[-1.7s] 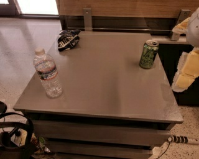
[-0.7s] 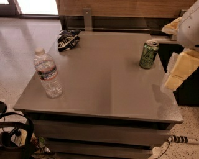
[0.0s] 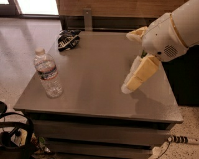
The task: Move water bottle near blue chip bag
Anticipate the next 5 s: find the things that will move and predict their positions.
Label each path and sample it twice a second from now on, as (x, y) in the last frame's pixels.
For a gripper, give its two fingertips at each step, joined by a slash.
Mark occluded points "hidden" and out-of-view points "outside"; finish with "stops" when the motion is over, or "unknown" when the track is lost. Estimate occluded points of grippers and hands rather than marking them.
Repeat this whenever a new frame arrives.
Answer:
robot gripper with yellow padded fingers: (124, 90)/(127, 35) (109, 88)/(113, 37) (103, 88)/(107, 38) (100, 87)/(106, 39) (91, 86)/(99, 41) (79, 87)/(89, 43) (67, 90)/(77, 47) (56, 97)/(66, 54) (48, 96)/(58, 57) (40, 90)/(48, 61) (38, 82)/(43, 66)

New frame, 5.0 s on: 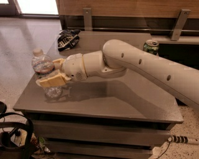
clear plastic water bottle: (47, 75) (46, 75) (53, 64) (64, 48) (75, 32) (85, 18) (91, 10) (93, 9) (92, 23) (82, 28) (80, 29)
robot gripper with yellow padded fingers: (38, 82)/(43, 66) (37, 82)/(42, 67) (44, 71)/(49, 57) (55, 54)/(59, 42) (66, 37)/(69, 27) (76, 21)/(79, 14) (82, 14)/(86, 8) (85, 13)/(89, 6) (83, 25)/(88, 19) (73, 31)/(81, 24) (71, 31)/(80, 25)

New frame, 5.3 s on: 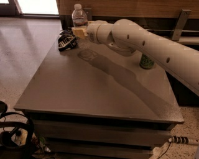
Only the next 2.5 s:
clear plastic water bottle: (81, 27) (92, 30) (93, 30) (92, 30) (92, 32) (91, 32)
robot gripper with yellow padded fingers: (73, 30)/(81, 23) (84, 32)/(92, 25) (85, 32)/(93, 26) (85, 32)/(92, 26) (84, 34)/(91, 28) (84, 34)/(91, 28)

